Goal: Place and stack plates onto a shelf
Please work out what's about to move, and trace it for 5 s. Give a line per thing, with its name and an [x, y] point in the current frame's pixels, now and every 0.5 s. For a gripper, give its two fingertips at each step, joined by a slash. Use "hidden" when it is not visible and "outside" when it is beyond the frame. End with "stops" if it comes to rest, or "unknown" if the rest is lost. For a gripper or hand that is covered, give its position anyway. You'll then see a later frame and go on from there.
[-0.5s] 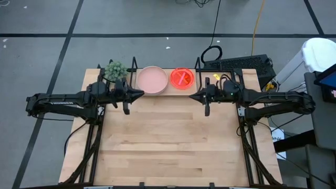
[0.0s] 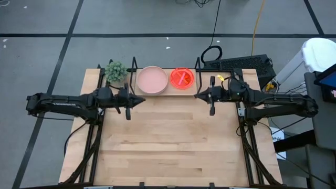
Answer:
robot's left gripper: [145, 99]/[145, 99] [145, 105]/[145, 105] [143, 107]/[143, 107] [141, 109]/[141, 109] [137, 108]/[137, 108] [132, 107]/[132, 107] stops
robot's right gripper: [194, 94]/[194, 94] [198, 102]/[198, 102] [203, 107]/[203, 107] [203, 106]/[203, 106] [203, 105]/[203, 105] [205, 106]/[205, 106] [208, 108]/[208, 108] [210, 106]/[210, 106] [210, 110]/[210, 110] [210, 115]/[210, 115] [210, 114]/[210, 114]

